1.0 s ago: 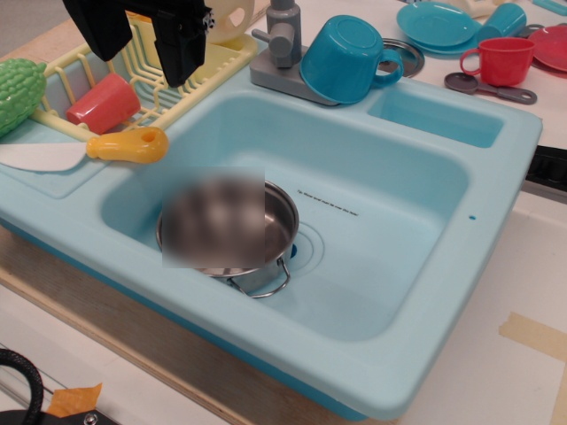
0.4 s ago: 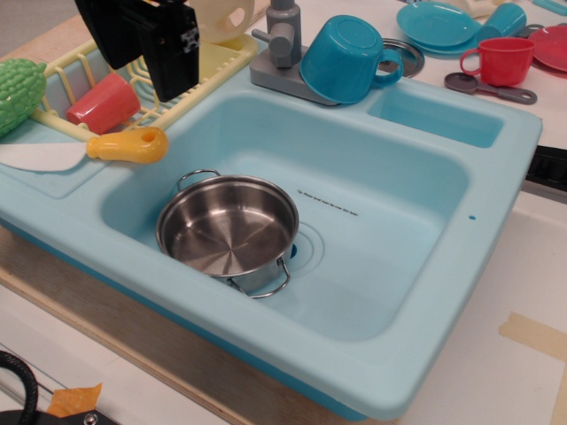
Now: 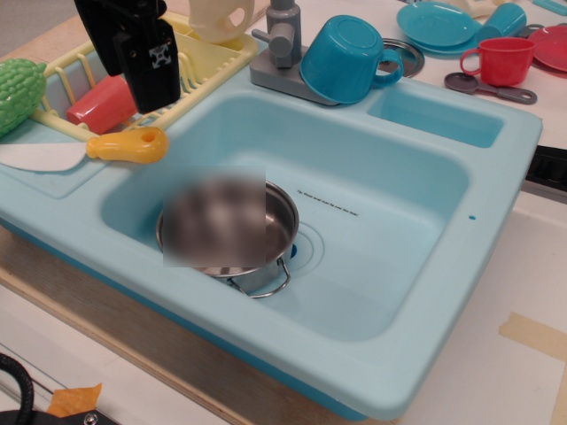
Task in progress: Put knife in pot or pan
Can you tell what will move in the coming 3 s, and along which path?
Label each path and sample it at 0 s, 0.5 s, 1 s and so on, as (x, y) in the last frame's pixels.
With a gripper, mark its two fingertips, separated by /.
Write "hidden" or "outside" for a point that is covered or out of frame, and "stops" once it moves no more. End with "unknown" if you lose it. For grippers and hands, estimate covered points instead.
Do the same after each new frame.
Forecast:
toy knife with yellow handle: (81, 151) (81, 151) (81, 151) (80, 156) (78, 166) (122, 167) (168, 174)
black robot gripper: (118, 75)/(158, 110) (105, 107)/(140, 142) (108, 127)/(137, 158) (117, 140)/(136, 165) (120, 135)/(137, 156) (161, 136)/(185, 155) (205, 143)/(235, 160)

